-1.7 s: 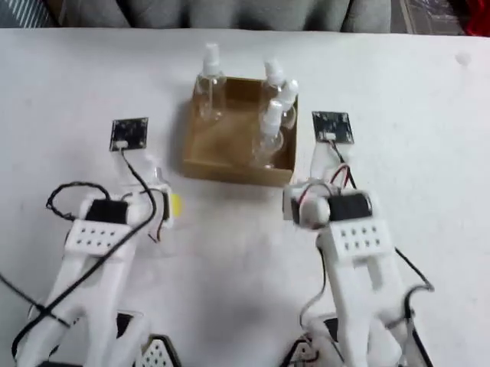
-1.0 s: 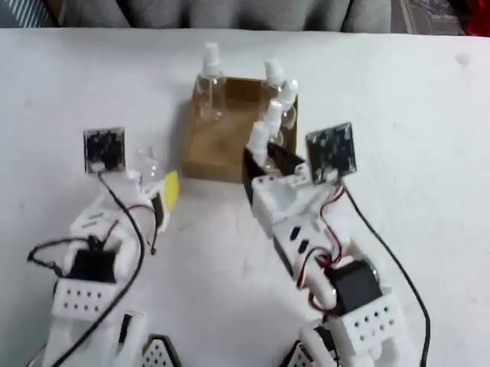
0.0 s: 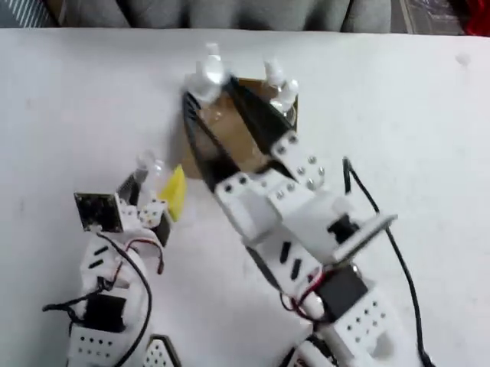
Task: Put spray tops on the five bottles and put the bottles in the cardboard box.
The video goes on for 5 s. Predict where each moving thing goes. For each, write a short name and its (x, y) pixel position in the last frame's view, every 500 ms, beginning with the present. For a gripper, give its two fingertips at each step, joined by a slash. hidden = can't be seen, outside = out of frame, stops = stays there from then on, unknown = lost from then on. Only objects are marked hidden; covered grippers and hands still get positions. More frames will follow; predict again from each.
white spray top: (207, 80) (168, 59) (150, 58) (146, 67) (142, 74) (139, 91) (135, 113) hidden hidden hidden hidden
right gripper: (186, 90)/(228, 77) (149, 71)/(186, 55) (134, 69)/(165, 53) (132, 77)/(158, 62) (128, 82)/(153, 69) (129, 100)/(150, 86) (126, 123)/(145, 109) (130, 123)/(152, 112) (135, 123)/(159, 115) (159, 150)/(182, 140) (184, 177)/(205, 165)

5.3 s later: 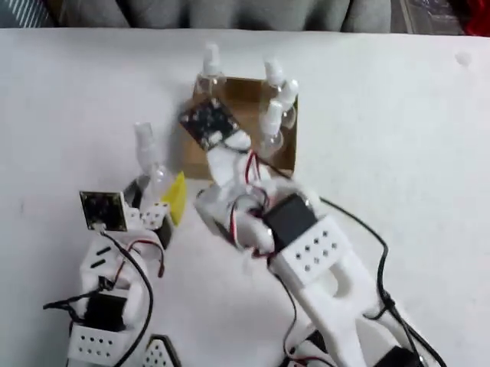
clear plastic bottle: (158, 183) (146, 179) (143, 183) (143, 184) (143, 182) (143, 180) (144, 173) (147, 168) (167, 161) (177, 148) (193, 130)
white spray top: (145, 141) (113, 145) (111, 148) (111, 151) (105, 154) (103, 155) (105, 151) (110, 146) (136, 145) (144, 130) (175, 99)
left gripper: (145, 175)/(183, 171) (127, 173)/(163, 161) (128, 178)/(160, 167) (128, 180)/(161, 168) (125, 178)/(157, 165) (125, 177)/(157, 163) (124, 171)/(160, 158) (124, 163)/(164, 152) (138, 155)/(189, 148) (144, 140)/(200, 134) (171, 115)/(218, 113)
right gripper: (199, 193)/(219, 180) (159, 229)/(172, 213) (143, 236)/(155, 217) (143, 234)/(156, 216) (150, 232)/(163, 216) (167, 225)/(178, 211) (232, 213)/(245, 205) (290, 231)/(303, 225) (325, 242)/(337, 236) stops

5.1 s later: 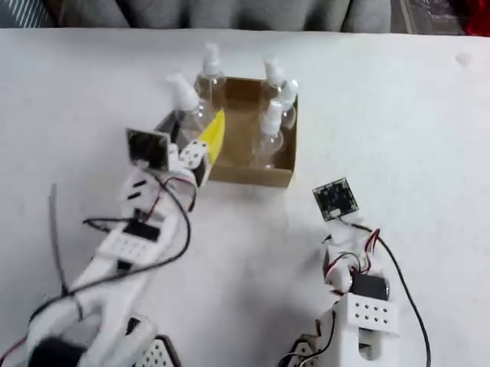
white spray top: (183, 92) (186, 93) (193, 94) (198, 95) stops
left gripper: (178, 110)/(223, 109) (181, 111)/(221, 109) (185, 112)/(221, 112) (187, 112)/(226, 117) (187, 111)/(231, 119) (186, 111)/(236, 122) (185, 115)/(242, 129) (170, 139)/(232, 154) (145, 160)/(210, 171) (139, 184)/(204, 196) (138, 208)/(204, 223)
right gripper: (325, 243)/(337, 237) (325, 243)/(337, 237) (325, 243)/(337, 237) (325, 243)/(337, 237) (325, 243)/(337, 237) (324, 243)/(337, 237) (324, 244)/(335, 238) (324, 244)/(335, 238) (324, 244)/(335, 238) (322, 244)/(333, 237) (313, 242)/(323, 234)

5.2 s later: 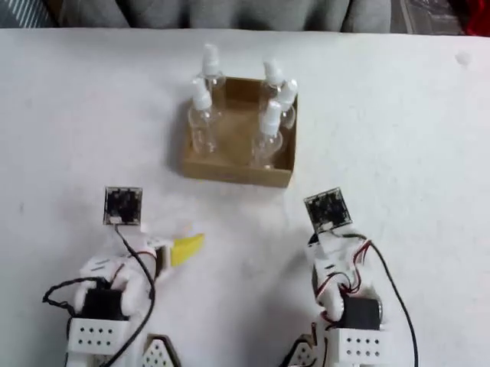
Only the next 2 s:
left gripper: (137, 218)/(204, 234) (144, 229)/(180, 239) (149, 237)/(162, 241) (146, 231)/(159, 234) (142, 222)/(155, 223)
right gripper: (309, 242)/(318, 233) (301, 255)/(311, 247) (295, 266)/(305, 258) stops

